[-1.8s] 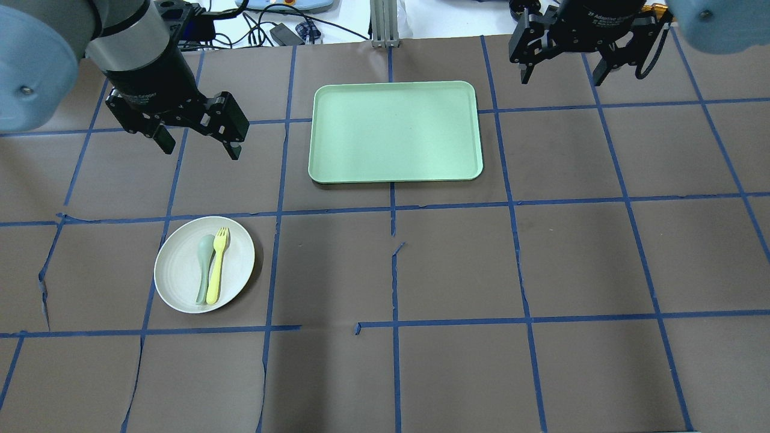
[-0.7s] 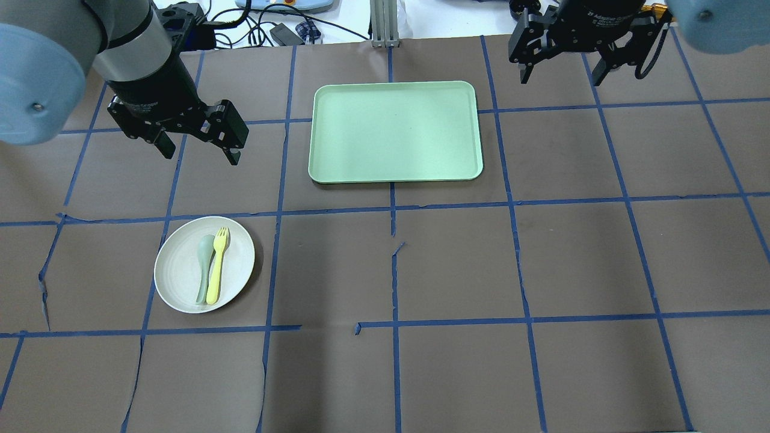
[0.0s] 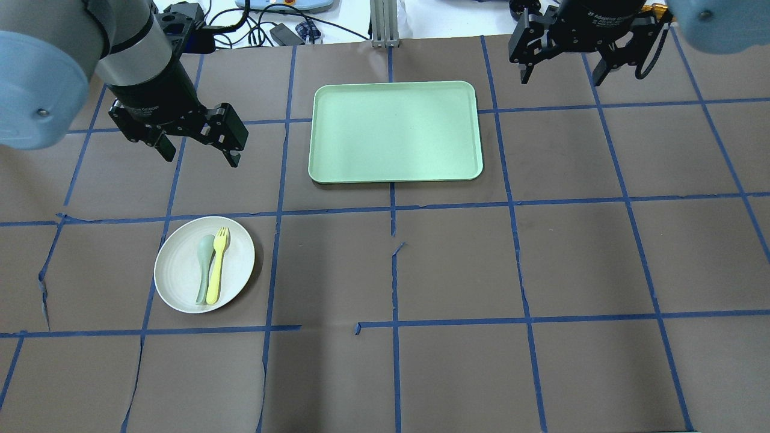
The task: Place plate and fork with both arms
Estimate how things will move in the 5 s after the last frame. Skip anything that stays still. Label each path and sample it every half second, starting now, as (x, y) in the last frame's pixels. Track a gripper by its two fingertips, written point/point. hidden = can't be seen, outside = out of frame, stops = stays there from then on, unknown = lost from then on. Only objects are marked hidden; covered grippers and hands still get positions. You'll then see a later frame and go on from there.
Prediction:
white round plate: (205, 265) (205, 265) (205, 265) (205, 265) (205, 265) (205, 265) (205, 265) (205, 264) (206, 262) (207, 259) (203, 231)
yellow plastic fork: (217, 266) (217, 266) (217, 266) (217, 266) (217, 266) (217, 266) (217, 266) (217, 265) (218, 262) (220, 259) (216, 232)
pale green spoon: (203, 266) (203, 266) (203, 266) (203, 266) (203, 266) (203, 266) (203, 266) (204, 265) (205, 263) (207, 261) (202, 235)
robot's left gripper: (176, 157)/(235, 162) (175, 158)/(234, 162) (146, 147)/(205, 146) (105, 176)/(159, 173) (106, 214)/(153, 212) (122, 239)/(165, 235) (141, 263)/(173, 258) (150, 267)/(180, 262) (163, 271)/(177, 267) (163, 268)/(166, 267) (153, 239)/(155, 239)

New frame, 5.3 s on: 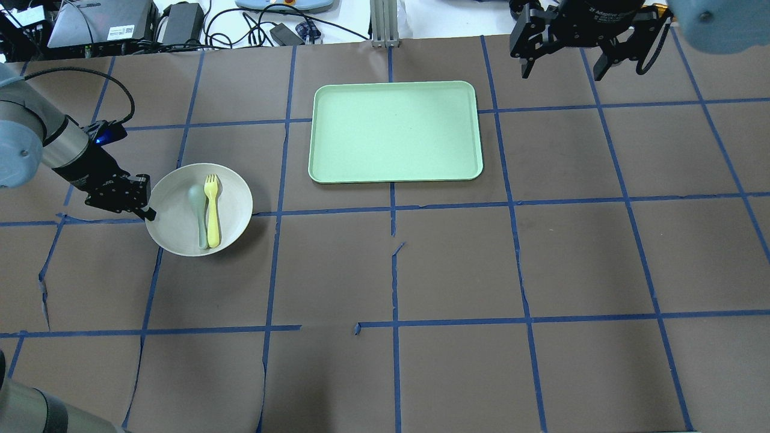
white round plate: (200, 209) (237, 165) (296, 137) (358, 110) (385, 117) (398, 126) stops
yellow plastic fork: (213, 210) (251, 169) (308, 141) (367, 115) (393, 119) (406, 127) stops
pale green spoon: (199, 214) (237, 172) (295, 144) (355, 119) (382, 125) (395, 134) stops
robot's left gripper: (152, 218)/(154, 217) (189, 165)/(190, 165) (254, 121)/(255, 121) (315, 111)/(316, 111) (343, 120)/(344, 120) (346, 123)/(354, 122) (322, 106)/(347, 102) (254, 94)/(297, 92) (199, 94)/(251, 93) (166, 114)/(223, 116) (163, 118)/(220, 120)
robot's right gripper: (528, 72)/(593, 75) (527, 72)/(593, 75) (527, 72)/(593, 75) (528, 72)/(594, 75) (528, 73)/(594, 75) (528, 73)/(594, 75) (527, 72)/(593, 75) (513, 67)/(573, 68) (465, 74)/(513, 74) (411, 111)/(445, 106) (399, 122)/(422, 118)

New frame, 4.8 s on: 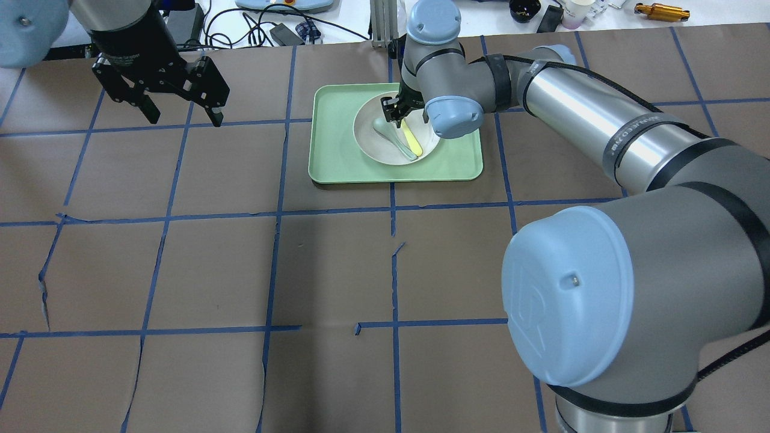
yellow plastic fork: (405, 127) (405, 127) (405, 127) (405, 127) (405, 127) (408, 128) (418, 124) (433, 112) (456, 110) (456, 128) (454, 134)
robot's left gripper: (160, 120)/(218, 122) (166, 123)/(223, 125) (169, 133)/(226, 135) (171, 137)/(227, 139) (172, 140)/(228, 142) stops
robot's right gripper: (402, 121)/(428, 117) (401, 122)/(421, 119) (402, 124)/(422, 120) (403, 126)/(423, 122) (404, 128)/(423, 124) (406, 127)/(421, 125) (410, 126)/(417, 125) (418, 114)/(424, 113) (456, 104)/(463, 104) (453, 127)/(459, 127) (446, 129)/(468, 128)

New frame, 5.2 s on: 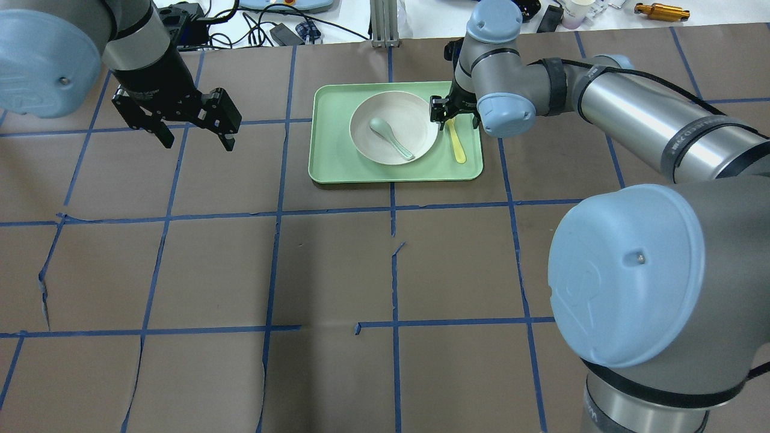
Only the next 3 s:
robot's right gripper: (446, 124)/(475, 123) (463, 100)/(507, 96) (486, 84)/(541, 81) (495, 97)/(557, 93) (493, 107)/(555, 104) stops

